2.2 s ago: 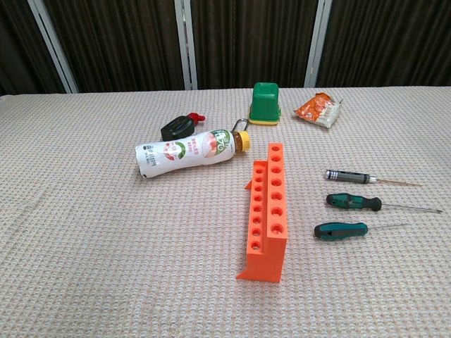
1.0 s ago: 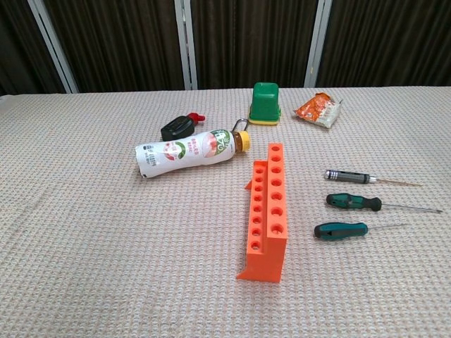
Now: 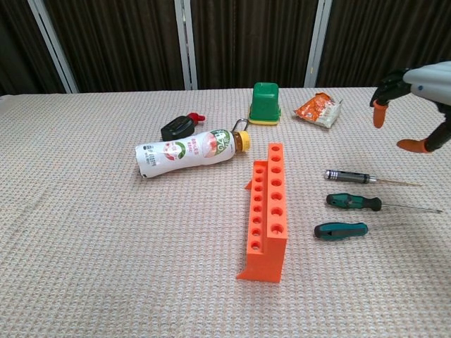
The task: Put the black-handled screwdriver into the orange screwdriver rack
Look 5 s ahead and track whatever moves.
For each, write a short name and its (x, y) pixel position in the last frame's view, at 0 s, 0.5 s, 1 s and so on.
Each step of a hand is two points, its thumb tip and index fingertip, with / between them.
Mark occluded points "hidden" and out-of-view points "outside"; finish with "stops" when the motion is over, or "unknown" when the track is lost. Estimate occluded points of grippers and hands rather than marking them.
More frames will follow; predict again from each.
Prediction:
black-handled screwdriver: (364, 178) (364, 178) (364, 178) (363, 179) (363, 180) (362, 181) (363, 181) (361, 179) (352, 171) (343, 149) (341, 112)
robot hand with orange fingertips: (398, 144)/(378, 127) (343, 161)/(326, 150) (336, 167)/(322, 162) (346, 167)/(334, 167) (353, 175)/(338, 169) (359, 180)/(342, 164) (355, 184)/(341, 171) (351, 187)/(340, 176) (346, 179)/(338, 167) (338, 152)/(332, 139) (338, 107)/(334, 96)

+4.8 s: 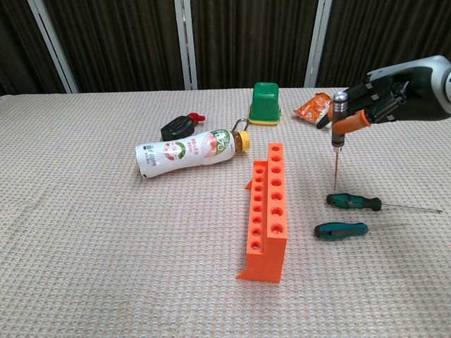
black-handled screwdriver: (338, 132) (345, 83) (312, 85) (302, 92) (302, 104) (296, 123) (290, 139) (285, 147) (282, 152) (282, 158) (281, 161)
robot hand with orange fingertips: (335, 129)/(330, 116) (344, 75)/(340, 65) (313, 76)/(307, 63) (300, 82)/(296, 70) (301, 93)/(297, 80) (296, 114)/(292, 99) (289, 132)/(285, 115) (283, 142)/(279, 126) (279, 146)/(276, 131) (278, 154)/(275, 138) (276, 158)/(271, 143)

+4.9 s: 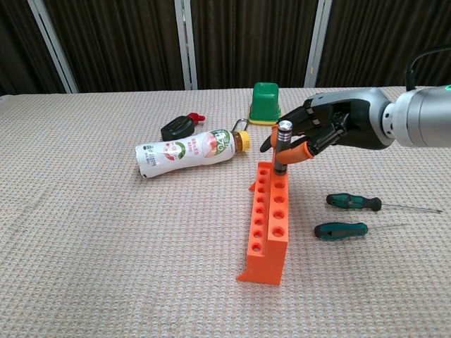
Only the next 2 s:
robot hand with orange fingertips: (276, 157)/(273, 142) (277, 163)/(261, 144) (295, 139)/(275, 94) (393, 125)/(378, 80) (450, 116)/(440, 71)

